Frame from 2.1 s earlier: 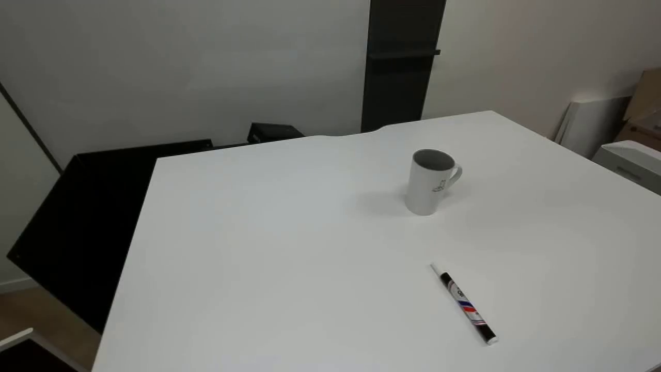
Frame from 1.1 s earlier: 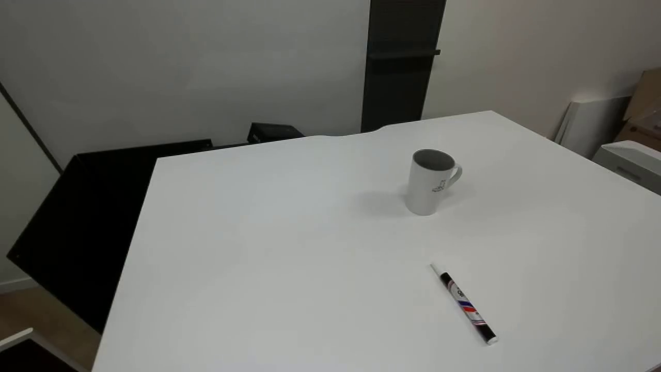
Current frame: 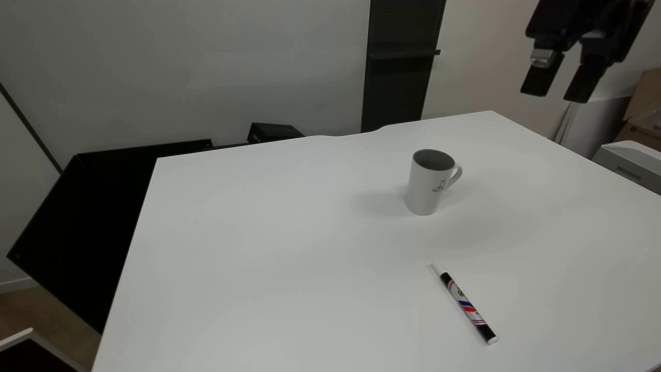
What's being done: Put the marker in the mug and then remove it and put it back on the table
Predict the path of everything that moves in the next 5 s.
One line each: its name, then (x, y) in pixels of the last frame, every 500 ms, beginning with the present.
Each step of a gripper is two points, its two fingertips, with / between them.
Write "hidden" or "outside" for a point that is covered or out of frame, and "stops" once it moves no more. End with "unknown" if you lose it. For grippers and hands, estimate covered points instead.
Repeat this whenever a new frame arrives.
black and white marker: (464, 304) (464, 304) (464, 304) (464, 304) (464, 304) (464, 304) (464, 304) (464, 304) (464, 304) (466, 303) (469, 291)
gripper: (572, 100)/(533, 95) (571, 111)/(532, 109) (545, 182)/(505, 193) (531, 229)/(491, 246) (530, 249)/(491, 268) (531, 250)/(492, 271) (542, 301)/(506, 334) (519, 317)/(481, 350) (506, 316)/(463, 338) (491, 316)/(466, 326) (487, 315)/(477, 318)

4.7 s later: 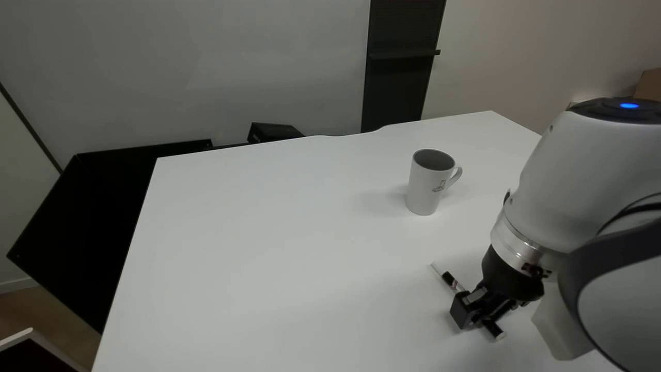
black and white marker: (468, 302) (467, 288) (463, 285) (461, 288) (458, 288) (450, 271) (445, 228) (444, 172) (431, 137) (422, 131) (413, 134)
gripper: (489, 316)/(470, 323) (484, 312)/(475, 315) (480, 298)/(460, 306) (486, 297)/(456, 309) (478, 303)/(465, 308) (471, 292)/(458, 297) (467, 247)/(453, 250) (466, 182)/(449, 180) (446, 140)/(430, 133) (431, 132)/(417, 124) (422, 132)/(410, 125)

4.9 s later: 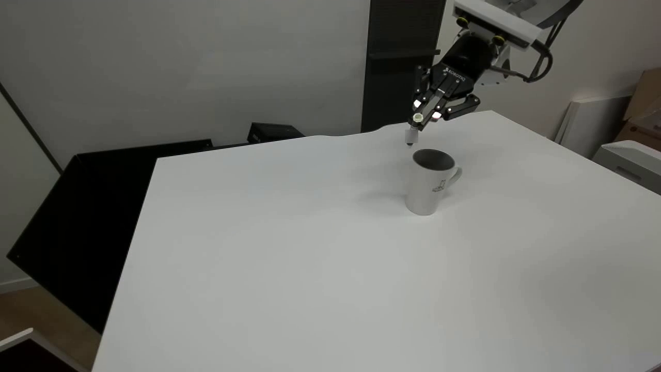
black and white marker: (413, 132) (412, 143) (409, 132) (406, 111) (413, 94) (423, 102) (429, 123) (433, 143) (431, 156) (428, 168) (424, 179)
gripper: (422, 131)/(410, 123) (419, 141)/(408, 134) (412, 134)/(402, 127) (411, 109)/(401, 101) (420, 88)/(408, 80) (432, 95)/(420, 88) (437, 118)/(425, 111) (441, 136)/(427, 129) (442, 150)/(429, 144) (446, 157)/(426, 147) (457, 159)/(412, 138)

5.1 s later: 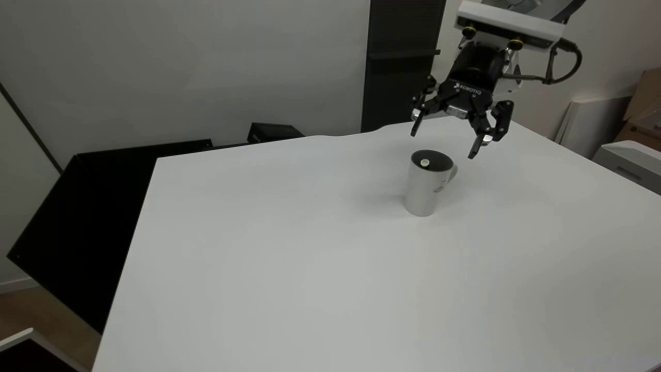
gripper: (469, 157)/(416, 137) (499, 168)/(440, 161) (479, 177)/(429, 182) (448, 151)/(406, 157) (444, 142)/(404, 147) (444, 142)/(405, 149) (443, 146)/(404, 154) (443, 149)/(404, 158) (442, 155)/(403, 163) (438, 158)/(402, 166) (426, 163)/(408, 167)

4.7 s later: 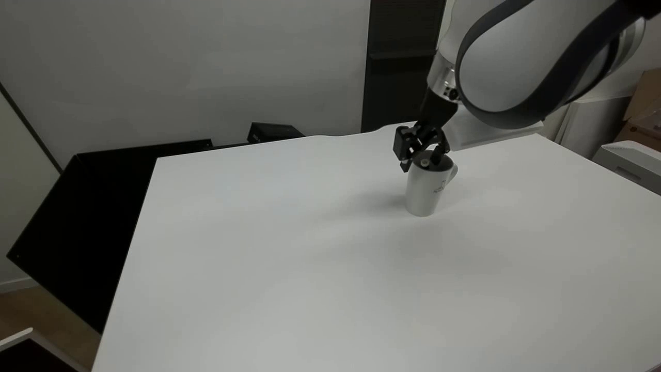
black and white marker: (423, 182) (417, 185) (411, 172) (404, 148) (400, 123) (412, 103) (453, 111) (507, 156) (546, 210) (543, 235) (533, 238)
white mug: (428, 183) (427, 185) (424, 184) (415, 179) (409, 177) stops
gripper: (433, 160)/(404, 167) (424, 162)/(411, 165) (423, 150)/(411, 153) (411, 116)/(399, 118) (406, 92)/(393, 95) (417, 71)/(405, 74) (456, 79)/(443, 83) (511, 121)/(498, 125) (540, 179)/(526, 183) (536, 202)/(522, 205) (493, 168)/(466, 175)

